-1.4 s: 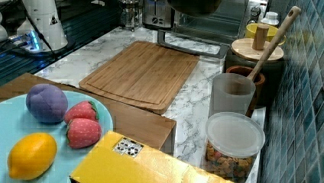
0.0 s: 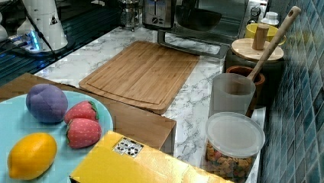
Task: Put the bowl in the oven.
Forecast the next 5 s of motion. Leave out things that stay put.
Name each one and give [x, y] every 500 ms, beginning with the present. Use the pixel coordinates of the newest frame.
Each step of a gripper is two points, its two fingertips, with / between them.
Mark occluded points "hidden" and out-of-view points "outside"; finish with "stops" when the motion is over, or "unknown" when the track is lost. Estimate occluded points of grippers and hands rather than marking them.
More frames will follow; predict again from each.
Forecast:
black bowl: [199, 19] [204, 20] [208, 20] [210, 21] [210, 23] [211, 23] [215, 22] [218, 21] stops
robot gripper: [187, 15]/[184, 18] [192, 16]/[189, 19] [197, 17]/[194, 20] [199, 18]/[196, 21] [199, 19]/[196, 22] [200, 19]/[197, 22] [204, 17]/[201, 20] [207, 16]/[204, 19] [208, 16]/[203, 19] [209, 15]/[202, 19] [211, 15]/[200, 19]

